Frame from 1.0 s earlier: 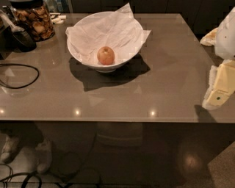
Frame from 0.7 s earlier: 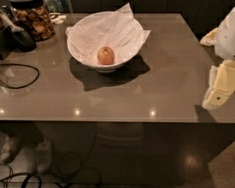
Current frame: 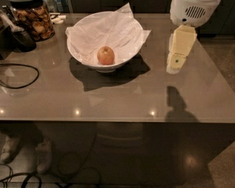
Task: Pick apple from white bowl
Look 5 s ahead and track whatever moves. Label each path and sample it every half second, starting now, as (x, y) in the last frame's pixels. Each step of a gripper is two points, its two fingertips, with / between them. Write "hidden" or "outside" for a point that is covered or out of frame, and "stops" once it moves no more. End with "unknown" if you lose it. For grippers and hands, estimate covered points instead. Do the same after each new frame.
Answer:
robot gripper with yellow fingers: (172, 72)/(174, 20) (163, 68)/(167, 18) (144, 58)/(150, 12) (139, 56)/(147, 10) (132, 49)/(140, 6) (125, 44)/(134, 5) (118, 43)/(127, 6) (115, 43)/(124, 8) (111, 46)/(119, 13) (109, 50)/(117, 19) (108, 54)/(115, 24)

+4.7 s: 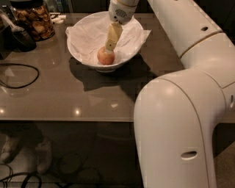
red-yellow apple: (106, 56) (106, 56) (106, 56) (106, 56) (106, 56) (106, 56) (106, 56) (106, 56) (106, 56) (104, 55) (101, 49)
robot gripper with yellow fingers: (108, 52)/(116, 21) (108, 55)/(115, 25) (106, 59)/(113, 30) (105, 62)/(111, 34) (104, 65)/(110, 38) (105, 66)/(111, 39) (105, 66)/(111, 39) (106, 64)/(109, 48) (106, 63)/(108, 51) (104, 62)/(106, 50) (102, 58)/(104, 44)

